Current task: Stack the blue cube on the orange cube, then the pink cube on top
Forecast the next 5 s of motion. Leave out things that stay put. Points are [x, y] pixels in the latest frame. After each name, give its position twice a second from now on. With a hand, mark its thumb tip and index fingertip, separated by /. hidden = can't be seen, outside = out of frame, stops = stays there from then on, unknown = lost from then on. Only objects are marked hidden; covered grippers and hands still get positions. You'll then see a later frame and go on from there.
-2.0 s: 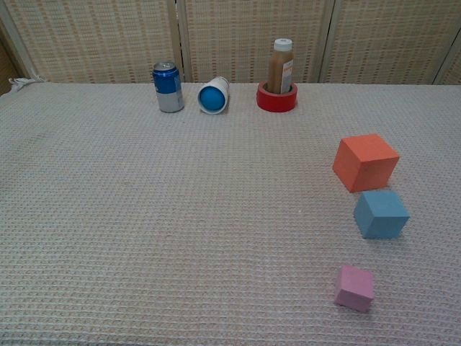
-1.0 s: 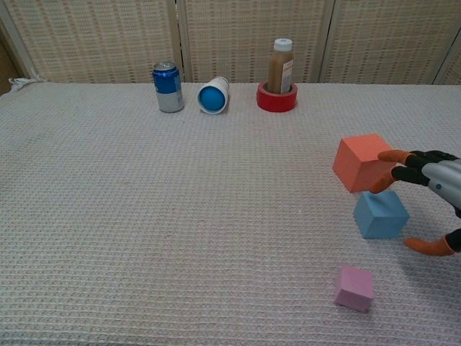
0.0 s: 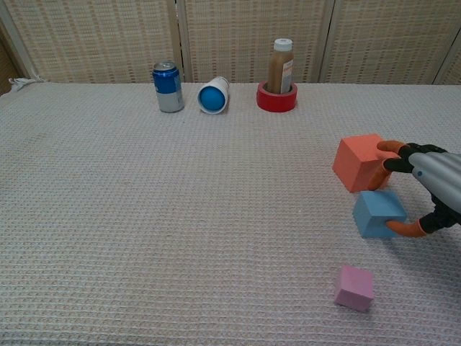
blue cube: [379, 214] [380, 210] [362, 158] [374, 133] stops
right robot hand: [387, 223]/[370, 190] [386, 223]/[374, 190] [371, 167]/[353, 136] [384, 141]/[363, 114] [384, 139]/[365, 113] [382, 139]/[364, 113] [385, 143]/[367, 118] [390, 143]/[358, 94] [386, 187]/[349, 122] [385, 283]/[351, 221] [371, 309]/[346, 255]

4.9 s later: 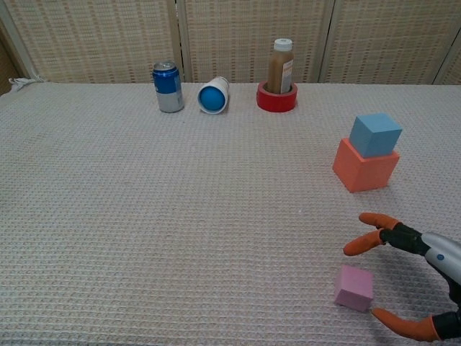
pink cube: [354, 288] [353, 285] [357, 272] [359, 210] [380, 142] [417, 105] [406, 109] [396, 107] [387, 111] stops
right robot hand: [373, 311]/[345, 252] [365, 304]/[350, 267] [367, 288]/[357, 255] [374, 223]/[357, 192] [397, 151]/[376, 123] [433, 112]/[413, 90] [420, 115]/[403, 95] [409, 113]/[393, 94] [400, 116]/[385, 98] stops

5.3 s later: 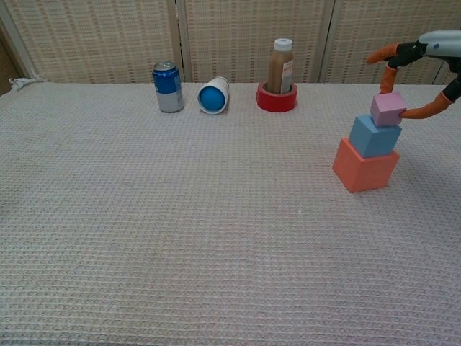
right robot hand: [401, 115]/[385, 97] [396, 118]/[382, 100] [397, 117]/[379, 100] [398, 113]/[376, 99] [400, 114]/[377, 100] [398, 116]/[375, 102] [398, 114]/[375, 101] [401, 110]/[366, 95] [402, 116]/[364, 91] [422, 114]/[381, 73] [448, 106]/[408, 52]

